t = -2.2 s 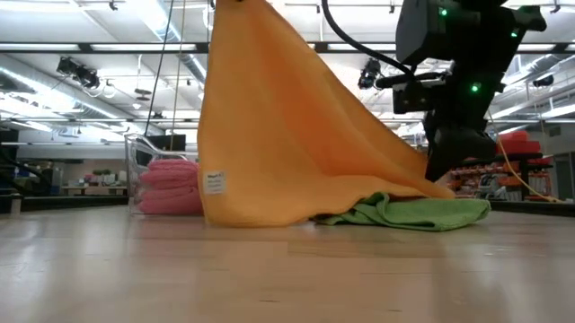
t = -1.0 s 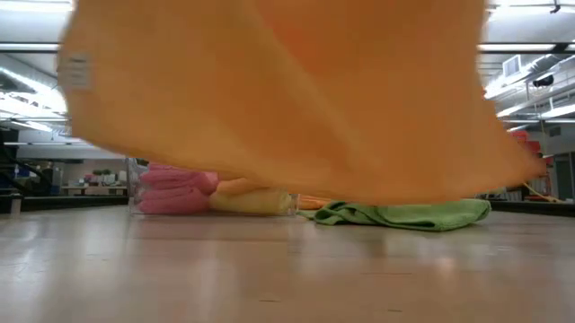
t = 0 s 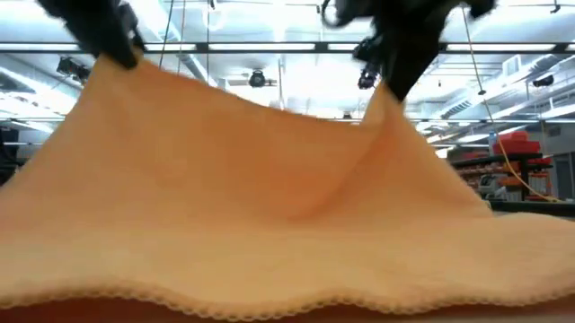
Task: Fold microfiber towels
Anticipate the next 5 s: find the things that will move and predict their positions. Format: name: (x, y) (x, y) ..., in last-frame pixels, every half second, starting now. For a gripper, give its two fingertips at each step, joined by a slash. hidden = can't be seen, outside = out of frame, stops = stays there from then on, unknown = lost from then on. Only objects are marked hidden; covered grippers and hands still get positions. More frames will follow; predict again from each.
orange microfiber towel: (270, 202) (262, 217) (257, 225) (252, 230) (253, 236) (256, 242) (256, 242) (256, 242) (256, 242) (265, 238) (285, 237)
robot's left gripper: (132, 69)/(131, 68) (98, 135)/(97, 134) (72, 153)/(72, 152) (5, 161)/(2, 159) (10, 159)/(3, 154) (17, 153)/outside outside outside outside (72, 145)/(71, 145) (205, 141)/(205, 141)
robot's right gripper: (392, 108)/(391, 109) (351, 143)/(350, 143) (366, 157)/(360, 156) (400, 213)/(388, 209) (402, 201)/(398, 193) (360, 126)/(358, 128) (351, 70)/(342, 81) (353, 54)/(344, 69) (327, 58)/(314, 80) (321, 15)/(305, 49) (310, 11)/(293, 49)

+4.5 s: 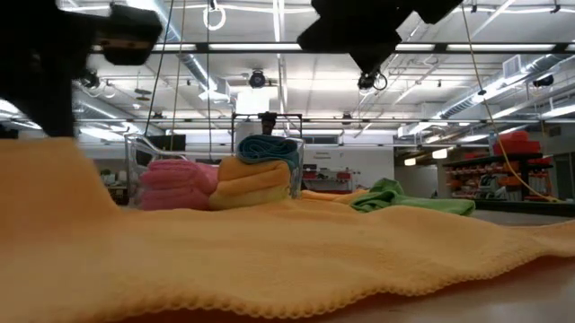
orange microfiber towel: (265, 238) (285, 237) (332, 235) (388, 215) (406, 224) (414, 227) (420, 229) stops
robot's left gripper: (72, 145)/(71, 145) (205, 141)/(205, 141) (282, 164)/(282, 164) (330, 135)/(330, 135) (385, 167)/(385, 167) (394, 165)/(394, 166) (392, 199)/(391, 205) (371, 168)/(369, 175) (390, 181)/(389, 186) (373, 197)/(370, 205) (354, 191)/(350, 195)
robot's right gripper: (321, 15)/(305, 49) (310, 11)/(293, 49) (412, 78)/(389, 96) (476, 145)/(453, 142) (481, 131)/(470, 133) (482, 128)/(470, 129) (462, 133)/(452, 134) stops

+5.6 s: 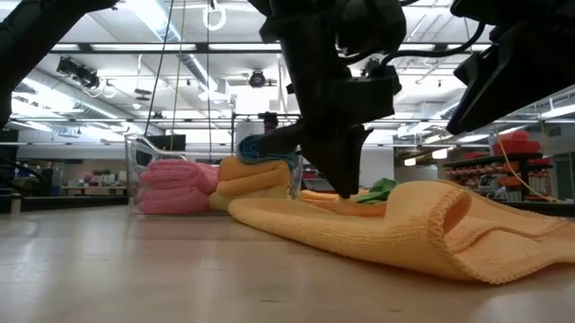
robot's left gripper: (353, 194)/(346, 198) (339, 197)/(328, 202) (357, 197)/(343, 202) (355, 199)/(350, 202) (334, 188)/(332, 189) (345, 184)/(341, 187) (351, 185)/(340, 194) (343, 183)/(334, 190) (336, 185)/(329, 191) stops
robot's right gripper: (462, 129)/(450, 133) (461, 128)/(450, 132) (483, 124)/(467, 128) (512, 116)/(491, 123) (508, 115)/(488, 122) (508, 115)/(488, 122) (520, 149)/(505, 166) (536, 204)/(494, 193) outside/(523, 205) (546, 228)/(510, 208) (530, 217)/(512, 206)

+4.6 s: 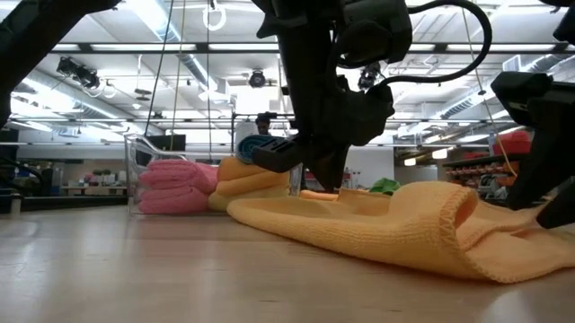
orange microfiber towel: (422, 228) (428, 230) (433, 232) (438, 234) (442, 235) (442, 235) (442, 235) (442, 236) (443, 238) (456, 241) (480, 244)
robot's left gripper: (335, 186)/(329, 191) (334, 187)/(329, 191) (337, 181)/(334, 183) (334, 187)/(331, 188) (334, 187)/(330, 189) (332, 188)/(329, 189) (331, 188)/(329, 189) (328, 189)/(324, 190) (314, 177)/(307, 179) (293, 182)/(284, 184) (295, 198)/(279, 203)
robot's right gripper: (543, 222)/(512, 205) (528, 216)/(517, 210) outside/(573, 170) outside outside outside outside outside outside outside outside

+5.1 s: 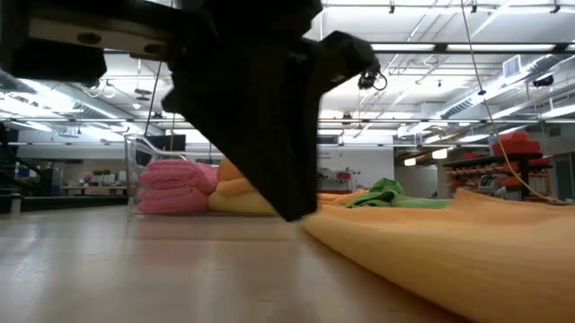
orange microfiber towel: (485, 245) (485, 245) (485, 245) (487, 241) (496, 217) (499, 216) (499, 217) (499, 214) (475, 207) (469, 212) (470, 212)
robot's left gripper: (309, 215)/(297, 220) (360, 165)/(357, 167) (334, 221)/(332, 224) (324, 230)/(321, 234) (320, 233)/(317, 238) (311, 217)/(306, 222) (376, 207)/(375, 211) (373, 275)/(371, 284) (368, 282)/(365, 291) (367, 283)/(364, 293) (370, 281)/(368, 288)
robot's right gripper: outside outside outside outside outside outside outside outside (564, 219)/(563, 219) (570, 222)/(549, 218) (494, 80)/(459, 101)

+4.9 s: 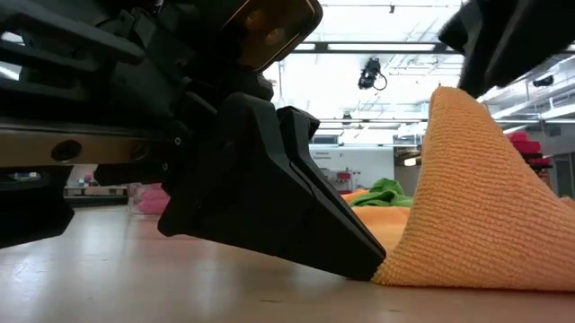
orange microfiber towel: (467, 214) (481, 205) (476, 209) (471, 227) (466, 241) (462, 241) (462, 242) (463, 242) (466, 242) (456, 245) (437, 249)
robot's left gripper: (369, 282)/(367, 289) (371, 280)/(370, 286) (372, 280)/(370, 285) (372, 280)/(370, 286) (370, 281)/(368, 288) (321, 216)/(315, 221) (357, 215)/(357, 217) (330, 242)/(325, 259) (325, 246)/(319, 265) (318, 242)/(308, 261) (331, 171)/(323, 176)
robot's right gripper: (491, 91)/(461, 106) outside/(559, 69) outside (469, 225)/(424, 217) (386, 252)/(361, 238) (403, 243)/(377, 230) (405, 240)/(378, 227) (440, 173)/(410, 171) (520, 241)/(489, 229) (509, 161)/(485, 159) (552, 85)/(482, 109)

